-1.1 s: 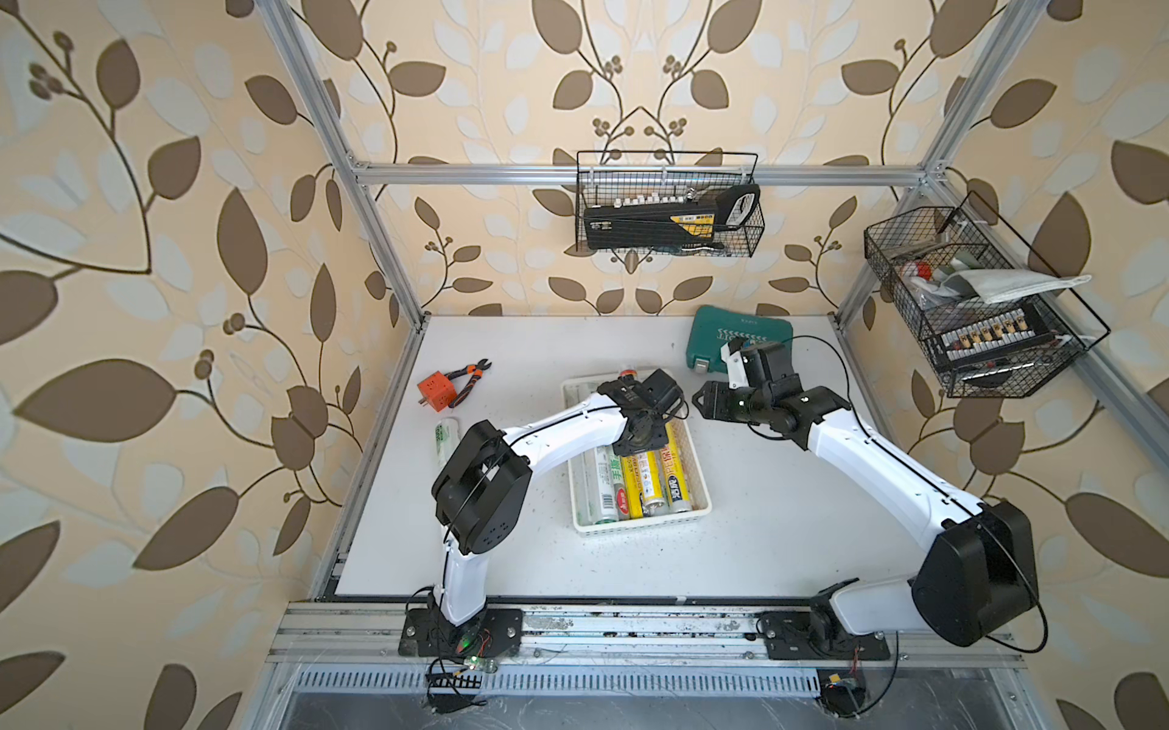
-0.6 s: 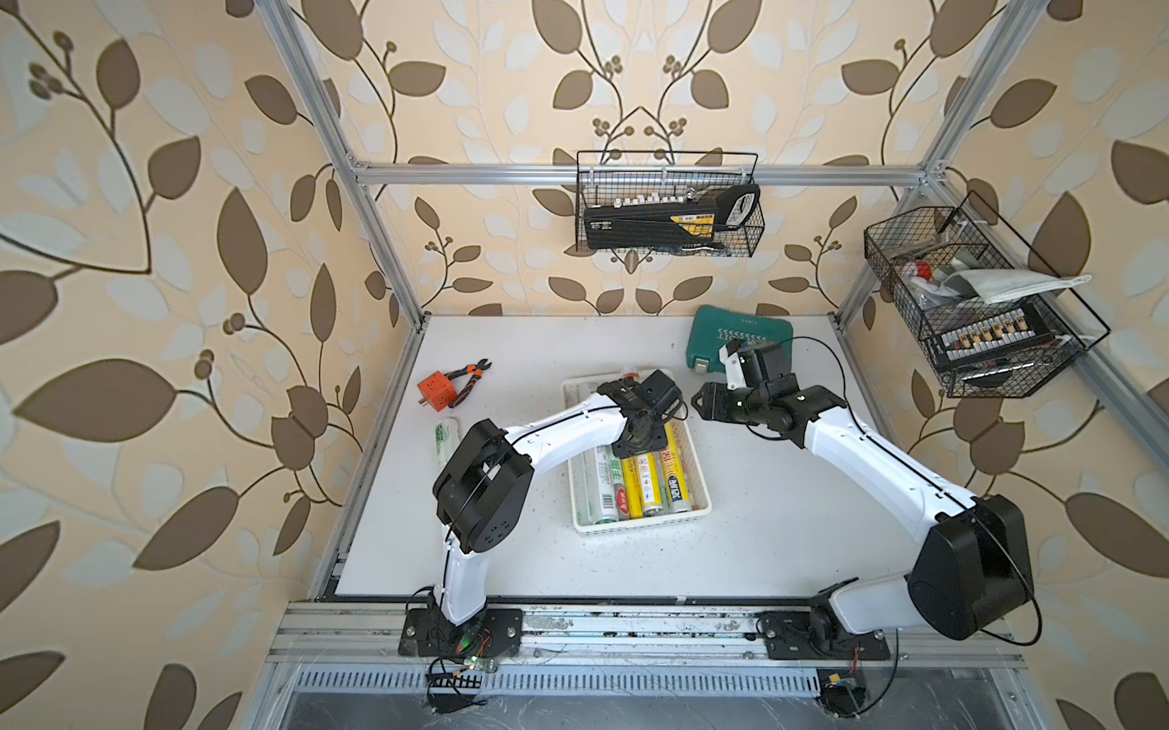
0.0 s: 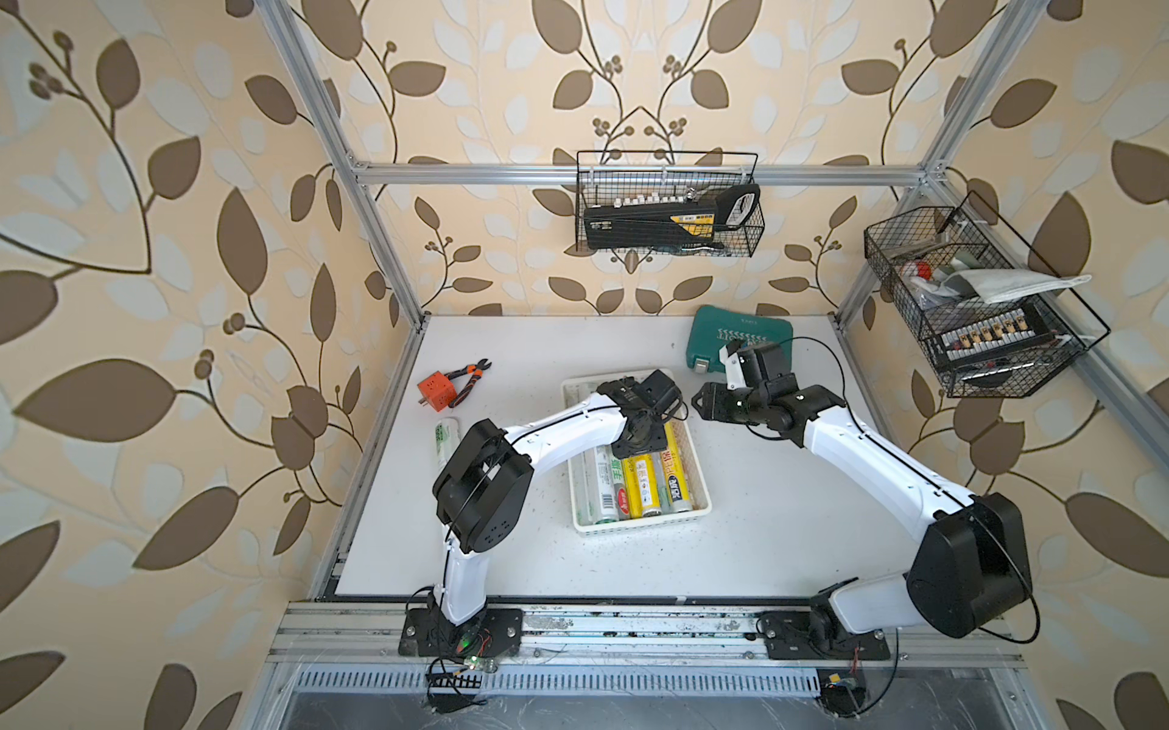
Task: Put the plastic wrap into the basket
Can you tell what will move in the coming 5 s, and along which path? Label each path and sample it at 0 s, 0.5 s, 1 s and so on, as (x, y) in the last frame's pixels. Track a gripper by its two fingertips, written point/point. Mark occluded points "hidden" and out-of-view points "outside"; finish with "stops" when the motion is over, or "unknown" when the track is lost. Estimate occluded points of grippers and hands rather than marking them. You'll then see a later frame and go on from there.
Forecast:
clear plastic wrap roll with green and red label: (453, 489) (453, 489) (453, 489) (453, 489) (456, 488) (473, 481) (492, 475) (508, 463) (530, 434) (561, 437) (592, 440)
robot's left gripper: (633, 448)/(656, 443) (608, 420)/(646, 414) (486, 432)/(532, 412) (433, 486)/(470, 452) (442, 491)/(475, 456) (462, 481)/(497, 452) (475, 475)/(501, 458) (496, 464)/(517, 454) (515, 425)/(538, 417) (586, 416)/(610, 411) (613, 424)/(636, 420)

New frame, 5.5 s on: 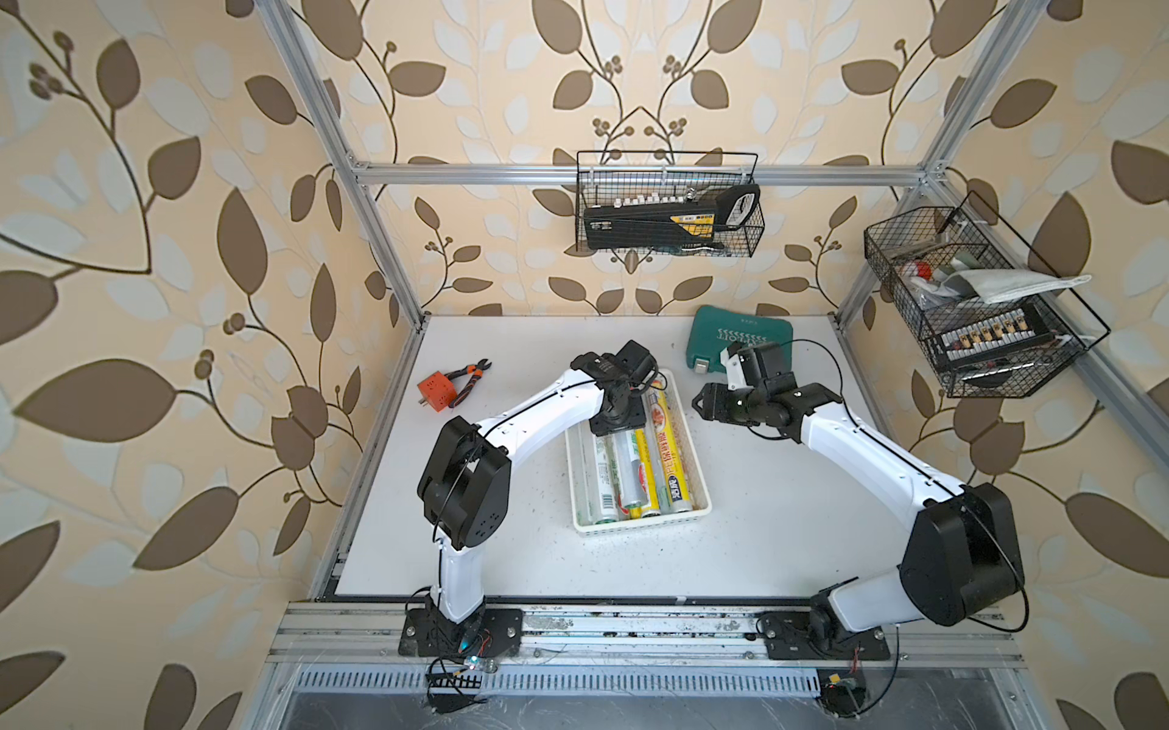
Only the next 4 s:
robot's left gripper: (612, 427)/(635, 422) (610, 438)/(633, 434) (605, 434)/(634, 429) (570, 395)/(619, 393) (468, 395)/(519, 383) (420, 441)/(465, 423) (431, 436)/(475, 422) (446, 432)/(489, 424) (449, 429)/(492, 422)
robot's right gripper: (694, 403)/(717, 407) (694, 403)/(717, 407) (694, 404)/(717, 408) (695, 403)/(721, 407) (727, 402)/(770, 405) (762, 416)/(809, 419) (759, 415)/(804, 417) stops

